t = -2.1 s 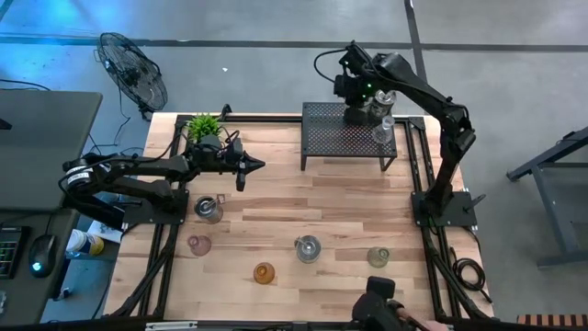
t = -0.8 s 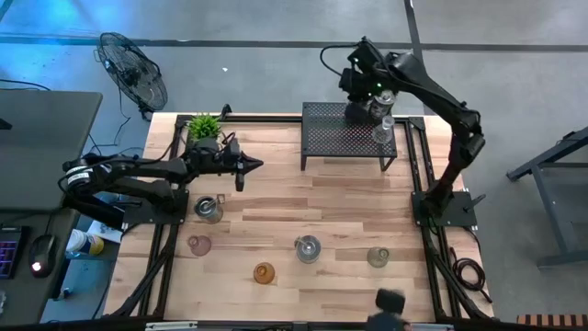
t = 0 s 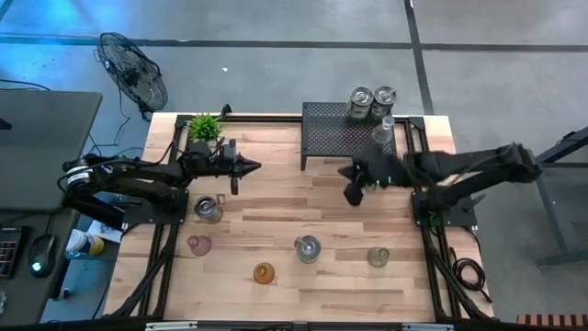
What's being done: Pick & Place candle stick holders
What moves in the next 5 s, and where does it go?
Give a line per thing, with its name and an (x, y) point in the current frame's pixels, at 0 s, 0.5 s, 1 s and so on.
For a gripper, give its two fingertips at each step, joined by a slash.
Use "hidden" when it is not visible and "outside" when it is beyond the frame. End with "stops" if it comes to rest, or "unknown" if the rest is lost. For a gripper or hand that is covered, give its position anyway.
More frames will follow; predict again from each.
robot's right gripper: (337, 171)/(337, 171) (366, 223)/(366, 223) (381, 253)/(385, 251) (378, 257)/(396, 250) (375, 257)/(391, 248) (373, 261)/(385, 255) (370, 253)/(378, 249) (347, 191)/(354, 186) (357, 136)/(365, 129) (360, 133)/(367, 127) (361, 130)/(368, 124)

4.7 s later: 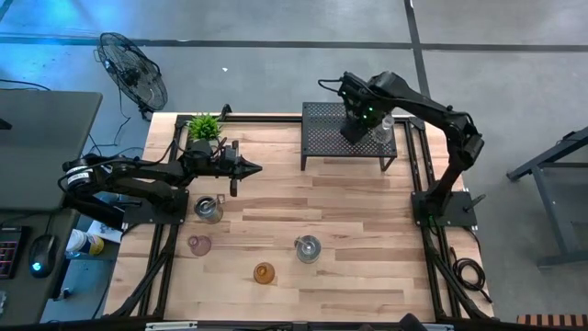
robot's left gripper: (262, 168)/(262, 168) (262, 168)/(262, 168) (262, 168)/(262, 168) (262, 168)/(262, 168) (262, 168)/(262, 168) (262, 168)/(262, 168) (262, 168)/(262, 168) (262, 166)/(262, 166) (261, 161)/(261, 161) (234, 180)/(234, 180) (213, 205)/(216, 213)
robot's right gripper: (360, 132)/(366, 126) (362, 128)/(368, 123) (362, 127)/(370, 120) (362, 125)/(370, 118) (361, 125)/(369, 118) (361, 126)/(371, 117) (361, 121)/(373, 110) (344, 136)/(344, 135) (333, 165)/(333, 164) (342, 172)/(342, 172) (343, 178)/(343, 178)

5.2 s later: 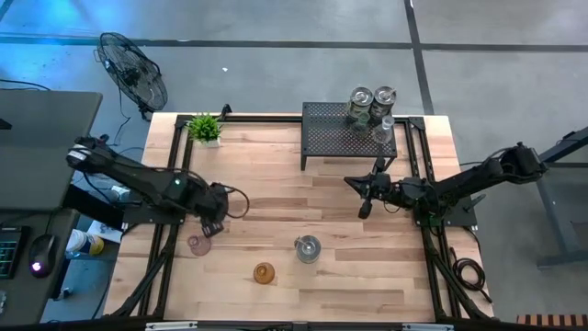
tin can with red label: hidden hidden hidden (273, 196) (291, 196) (306, 196) (307, 197) (308, 198) (308, 198) (309, 199) (314, 202)
robot's left gripper: (212, 207)/(216, 215) (207, 206)/(211, 212) (218, 205)/(218, 205) (270, 194)/(270, 194) (301, 193)/(301, 193) (305, 188)/(308, 191) (292, 191)/(292, 191) (275, 189)/(275, 189) (274, 190)/(274, 190) (274, 188)/(274, 188) (273, 181)/(273, 181)
robot's right gripper: (343, 179)/(343, 179) (343, 179)/(343, 179) (343, 179)/(343, 179) (343, 179)/(343, 179) (343, 179)/(343, 179) (343, 180)/(343, 180) (339, 185)/(340, 185) (324, 201)/(324, 195) (318, 203)/(314, 197) (315, 199)/(315, 199) (318, 203)/(318, 203)

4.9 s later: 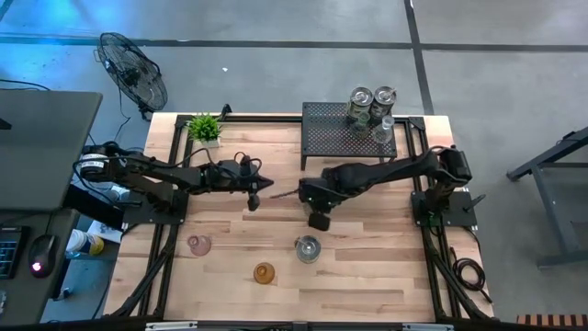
tin can with red label: (312, 202) (321, 199) (321, 196) (322, 195) (322, 195) (322, 199) (321, 200) (320, 201) (320, 190) (328, 151) (336, 112)
robot's right gripper: (317, 204)/(317, 203) (315, 200)/(315, 200) (315, 187)/(321, 178) (324, 184)/(327, 178) (323, 183)/(325, 180) (325, 188)/(326, 185) (323, 188)/(325, 183) (324, 188)/(324, 188) (323, 184)/(323, 183) (332, 121)/(332, 121) (342, 99)/(342, 99)

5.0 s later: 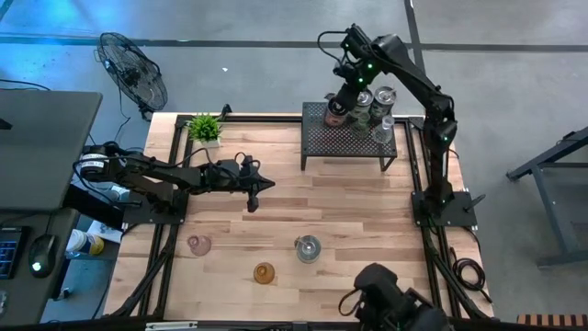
amber glass candle holder: (264, 273) (264, 273) (264, 273) (264, 273) (264, 273) (264, 273) (264, 273) (264, 273) (264, 273) (264, 271) (268, 258)
robot's left gripper: (275, 184)/(275, 184) (275, 184)/(275, 184) (275, 184)/(275, 184) (275, 184)/(275, 184) (275, 184)/(275, 184) (275, 184)/(275, 184) (272, 182)/(272, 182) (263, 193)/(263, 193) (255, 229)/(255, 231) (263, 255)/(260, 275) (266, 260)/(264, 282)
robot's right gripper: (342, 99)/(342, 99) (341, 95)/(341, 94) (342, 94)/(343, 92) (338, 93)/(341, 86) (339, 114)/(339, 113) (340, 113)/(340, 113) (324, 124)/(324, 124) (312, 164)/(312, 164) (321, 181)/(321, 181) (324, 191)/(324, 191) (324, 191)/(324, 191)

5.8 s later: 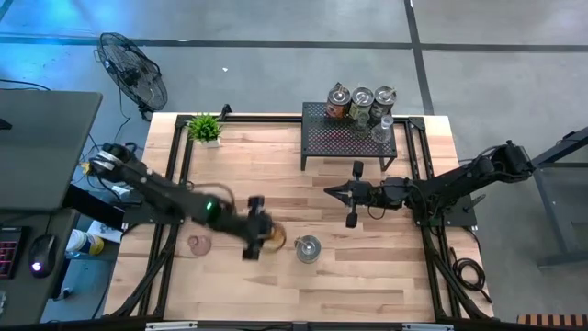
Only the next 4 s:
amber glass candle holder: (274, 238) (295, 216) (312, 198) (311, 199) (311, 199) (311, 199) (311, 199) (307, 188) hidden
robot's left gripper: (275, 225)/(274, 237) (305, 187)/(305, 197) (316, 188)/(316, 198) (314, 183)/(313, 199) (281, 179)/(281, 181) (268, 165)/(268, 166) stops
robot's right gripper: (324, 190)/(324, 190) (325, 186)/(325, 185) (325, 182)/(325, 182) (325, 179)/(325, 179) (320, 178)/(320, 177) (302, 201)/(310, 189) (305, 200)/(312, 188) (300, 196)/(304, 189) (319, 141)/(325, 134)

